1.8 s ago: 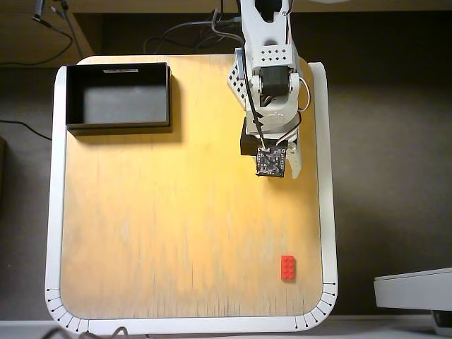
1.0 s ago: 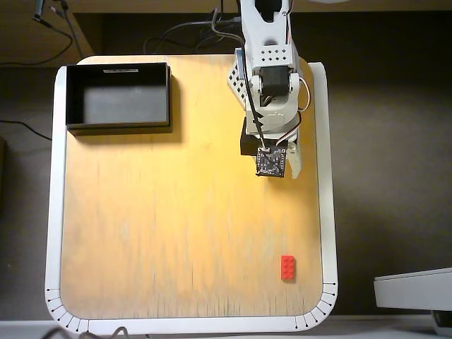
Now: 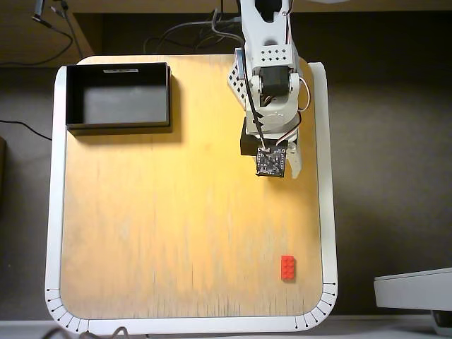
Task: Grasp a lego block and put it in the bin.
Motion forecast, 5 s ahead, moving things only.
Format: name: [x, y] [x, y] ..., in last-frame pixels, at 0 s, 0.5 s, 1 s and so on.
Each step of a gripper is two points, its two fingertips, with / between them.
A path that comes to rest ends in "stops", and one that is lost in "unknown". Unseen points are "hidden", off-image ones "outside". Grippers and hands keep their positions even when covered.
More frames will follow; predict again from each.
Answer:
gripper: [305, 240]/[294, 239] [305, 240]/[294, 239] [311, 239]/[302, 238] [300, 261]/[296, 257] [306, 317]/[303, 308] outside outside outside outside outside outside

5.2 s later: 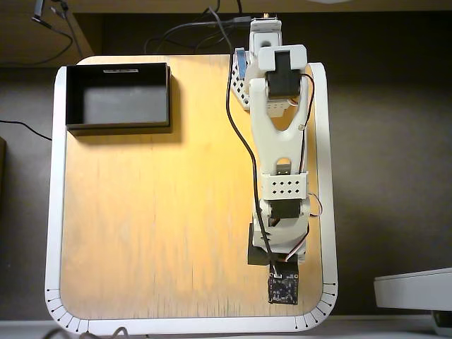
red lego block: hidden hidden [189, 193] [142, 149] [105, 102] [103, 86] [107, 80] [102, 86] [103, 94] [107, 97] [108, 97]
gripper: outside outside [239, 303]/[237, 303] [40, 171]/[42, 171] outside outside outside/[3, 82] outside/[1, 89] outside/[16, 105] outside/[13, 129] [99, 245]/[98, 244]

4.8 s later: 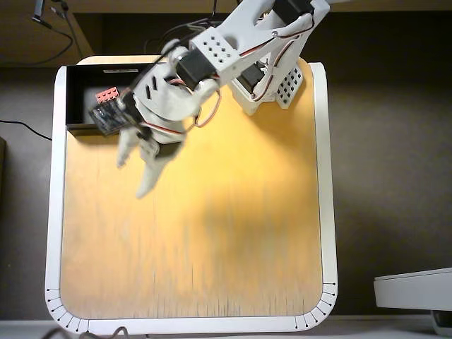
gripper: [47, 208]/[51, 205] [169, 268]/[169, 268] [306, 241]/[305, 242] [326, 212]/[326, 212] [305, 231]/[305, 231] [301, 237]/[300, 237] stops

